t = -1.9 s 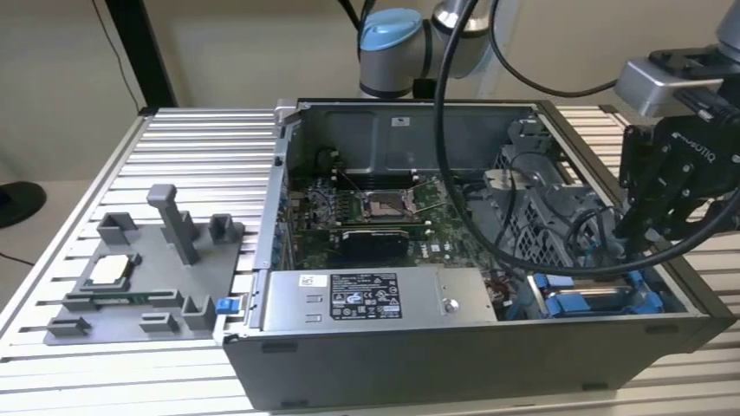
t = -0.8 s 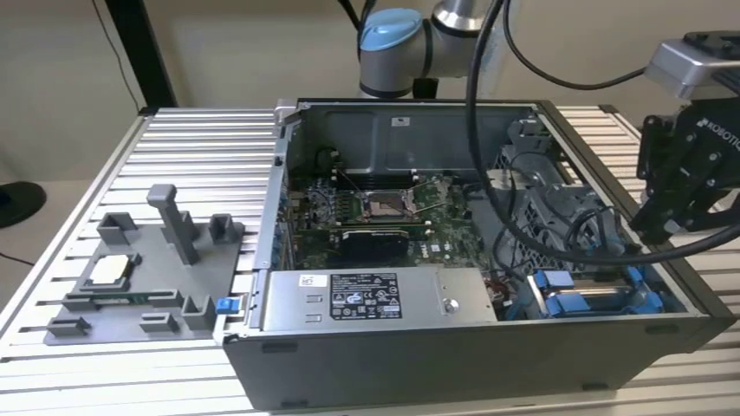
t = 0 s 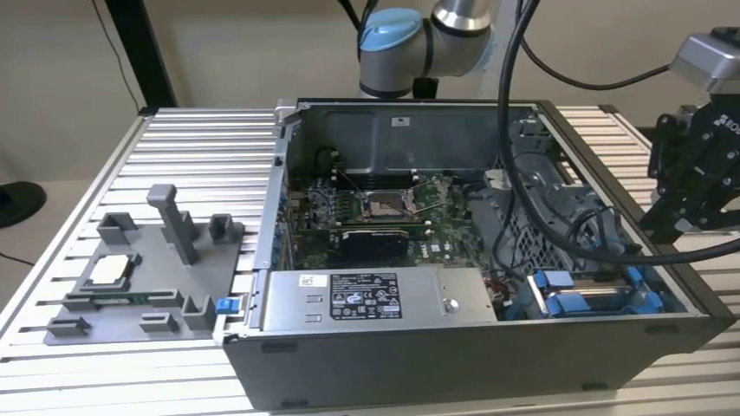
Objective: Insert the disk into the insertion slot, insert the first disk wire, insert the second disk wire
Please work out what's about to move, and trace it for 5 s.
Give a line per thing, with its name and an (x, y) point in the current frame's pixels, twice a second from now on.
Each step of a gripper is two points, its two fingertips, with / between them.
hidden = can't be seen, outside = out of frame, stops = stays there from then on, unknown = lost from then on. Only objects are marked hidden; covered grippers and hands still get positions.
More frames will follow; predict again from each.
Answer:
gripper: (653, 232)/(653, 232) (653, 232)/(653, 232) (653, 232)/(653, 232) (653, 232)/(653, 232) (633, 195)/(693, 260) (632, 197)/(691, 262) (630, 198)/(690, 263) (630, 199)/(689, 264) (630, 199)/(689, 265) (628, 204)/(685, 269) (628, 207)/(685, 271)

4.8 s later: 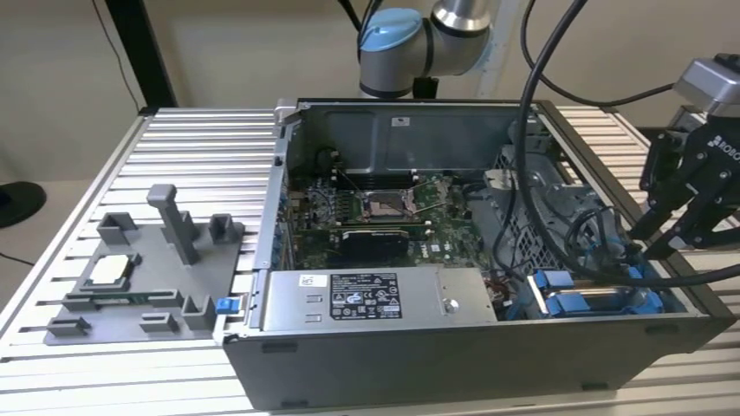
gripper: (627, 206)/(684, 271) (628, 207)/(684, 271) (625, 207)/(680, 271) (625, 207)/(680, 271) (624, 208)/(678, 273) (623, 209)/(676, 273) (622, 209)/(674, 273) (635, 246)/(635, 246) (635, 245)/(635, 245) (635, 242)/(635, 242) (638, 231)/(638, 231)

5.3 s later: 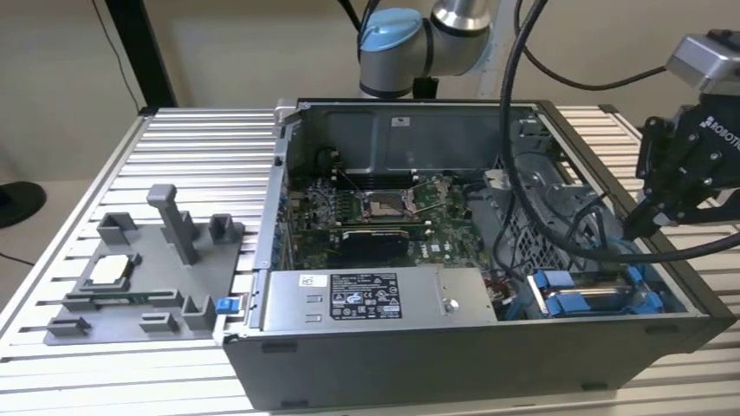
black disk wire with blue connector: (595, 216) (585, 214) (577, 215) (572, 216) (573, 217) (574, 218) (575, 219) stops
gripper: (633, 228)/(633, 228) (616, 228)/(616, 228) (599, 229)/(599, 229) (599, 231)/(599, 231) (595, 235)/(595, 235) (599, 238)/(599, 238) (600, 239)/(600, 239) stops

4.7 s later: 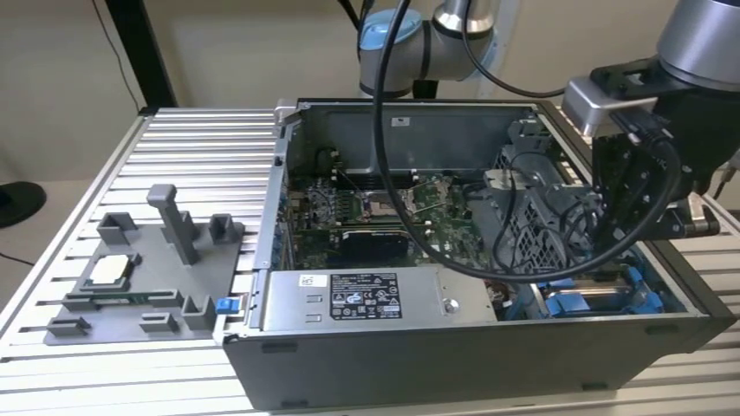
black disk wire with blue connector: (577, 223) (578, 225) (579, 226) (579, 228) (579, 230) (579, 232) stops
gripper: (604, 241)/(604, 241) (606, 242)/(606, 242) (608, 244)/(608, 244) (609, 245)/(609, 245) (606, 248)/(606, 248) (604, 252)/(604, 252) (601, 256)/(601, 256) (599, 260)/(599, 260) stops

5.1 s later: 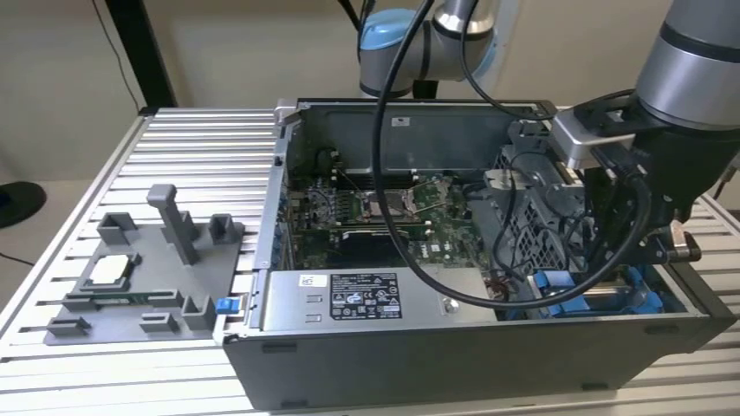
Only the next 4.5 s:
gripper: (597, 262)/(597, 262) (597, 262)/(597, 262) (597, 263)/(597, 263) (596, 263)/(596, 263) (595, 263)/(595, 263) (594, 264)/(594, 264) (593, 266)/(593, 266) (591, 269)/(591, 269) (575, 231)/(618, 297) (584, 218)/(630, 284)

